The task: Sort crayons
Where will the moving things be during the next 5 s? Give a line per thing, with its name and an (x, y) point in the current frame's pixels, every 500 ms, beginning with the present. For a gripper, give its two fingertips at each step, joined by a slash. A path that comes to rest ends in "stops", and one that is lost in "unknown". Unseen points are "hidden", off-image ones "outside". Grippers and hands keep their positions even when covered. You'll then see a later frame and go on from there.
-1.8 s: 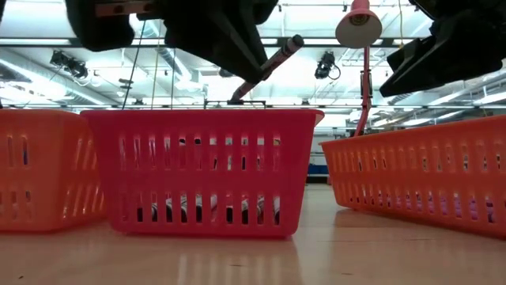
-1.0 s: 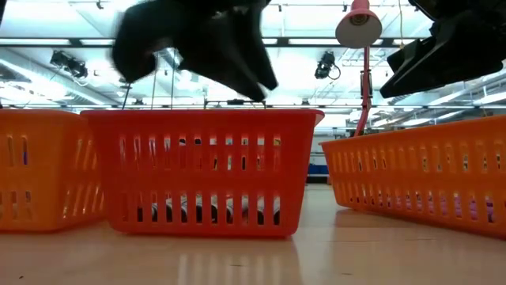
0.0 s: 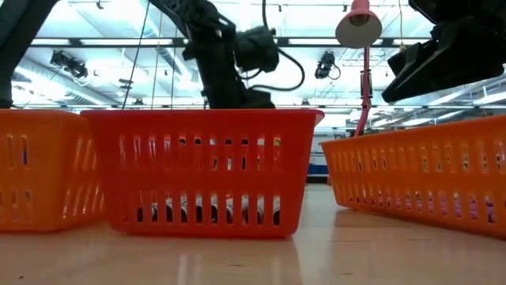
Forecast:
pink marker: hidden hidden hidden hidden hidden (364, 75) (414, 50) (436, 58) (443, 78) hidden hidden
robot's left gripper: (242, 167)/(248, 167) (239, 187)/(245, 188) (240, 192)/(242, 192) (247, 180)/(248, 180) (297, 138)/(298, 138) (372, 45)/(374, 42) (418, 54)/(421, 51) (436, 53)/(436, 55) (430, 61)/(432, 66) (386, 37)/(388, 42) (279, 135)/(283, 136)
robot's right gripper: (396, 95)/(385, 98) (396, 95)/(385, 98) (396, 95)/(385, 98) (396, 96)/(386, 99) (387, 110)/(380, 111) (373, 127)/(372, 126) (381, 117)/(381, 116) (385, 113)/(384, 113) stops

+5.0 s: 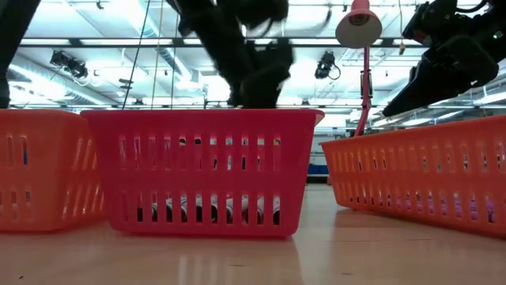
pink pen: hidden hidden hidden hidden hidden (334, 122) (404, 75) (457, 116) hidden hidden hidden
robot's left gripper: (279, 135)/(283, 136) (257, 171)/(266, 171) (250, 187)/(264, 189) (247, 193)/(250, 194) (252, 174)/(253, 174) (327, 125)/(327, 125) (382, 80)/(382, 81) (430, 113)/(429, 116) (399, 99)/(392, 115) (297, 139)/(298, 146) (279, 169)/(286, 173)

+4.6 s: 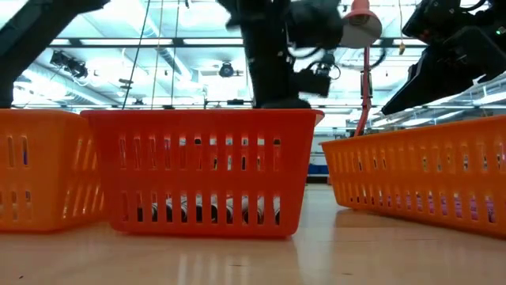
grey pen: hidden hidden hidden hidden hidden (161, 84) (145, 69) (89, 93) (74, 78) hidden hidden
robot's left gripper: (285, 152)/(288, 158) (281, 175)/(288, 179) (277, 193)/(281, 194) (284, 186)/(285, 187) (270, 129)/(271, 129) (187, 92)/(187, 92) (174, 81)/(174, 81) (124, 102)/(123, 103) (118, 91)/(121, 89) (108, 138)/(118, 133) (165, 78)/(183, 56)
robot's right gripper: (386, 111)/(384, 112) (386, 112)/(384, 112) (386, 112)/(384, 112) (386, 112)/(384, 112) (386, 112)/(384, 113) (384, 110)/(382, 110) (378, 102)/(377, 102) (375, 102)/(374, 103) (373, 100)/(372, 101) (362, 99)/(361, 99) (359, 105)/(358, 106)

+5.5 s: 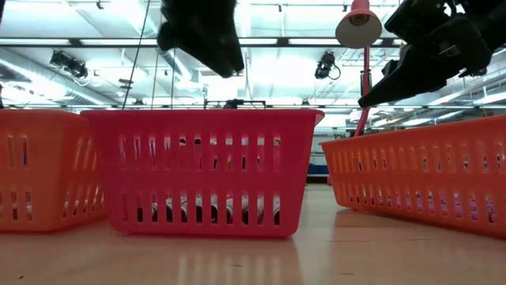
thin reddish pen: hidden hidden hidden hidden hidden hidden hidden hidden (142, 79) (3, 71) hidden
robot's left gripper: (230, 75)/(241, 69) (207, 146)/(219, 143) (187, 176)/(200, 175) (183, 185)/(196, 185) (169, 198)/(179, 200) (181, 193)/(182, 193) (185, 189)/(185, 190) (179, 173)/(179, 174) (146, 83)/(146, 81) outside outside
robot's right gripper: (363, 102)/(359, 104) (376, 99)/(371, 102) (377, 99)/(371, 101) (377, 99)/(371, 101) (376, 97)/(371, 100) (374, 98)/(369, 100) (337, 80)/(337, 79) (322, 83)/(323, 83) (323, 84)/(324, 86) (309, 58)/(308, 61) (306, 54)/(306, 57)

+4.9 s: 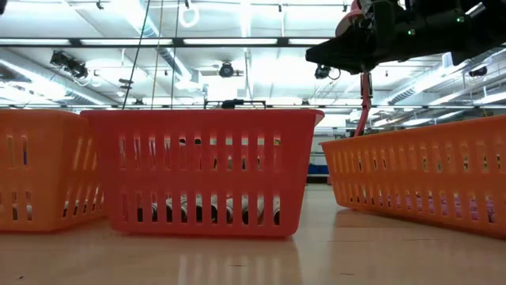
pink pen: hidden hidden hidden hidden hidden hidden (302, 109) (320, 55) (325, 36) (326, 40) (330, 49)
robot's left gripper: outside (70, 109)/(82, 103) (195, 136)/(204, 134) (239, 173)/(248, 171) (238, 192)/(246, 192) (245, 186)/(246, 185) (304, 106)/(305, 105) (323, 48)/(324, 46) (326, 31)/(327, 29) (326, 31)/(327, 29) (323, 35)/(329, 26)
robot's right gripper: (306, 54)/(306, 57) (309, 64)/(308, 67) (317, 85)/(315, 87) (326, 104)/(323, 105) (334, 116)/(330, 117) (336, 119)/(332, 120) (334, 118)/(331, 119) (317, 87)/(317, 92) (313, 44)/(310, 54) (311, 42)/(310, 46) (311, 58)/(311, 60)

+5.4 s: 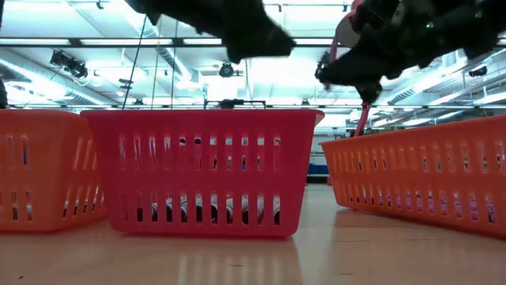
pink pen: (333, 57) (421, 76) hidden hidden hidden hidden hidden hidden hidden hidden hidden
robot's left gripper: (291, 51)/(296, 43) (274, 68)/(277, 63) (261, 68)/(261, 64) (252, 81)/(252, 76) (233, 154)/(238, 155) (200, 176)/(207, 177) (194, 183)/(202, 184) (194, 183)/(203, 184) (191, 197)/(200, 200) (180, 202)/(183, 204) (177, 184)/(177, 184)
robot's right gripper: (318, 72)/(318, 74) (413, 81)/(412, 87) (468, 155)/(466, 163) (421, 102)/(419, 118) (367, 101)/(366, 106) (347, 114)/(346, 118) (344, 112)/(342, 114) (339, 112)/(338, 113) stops

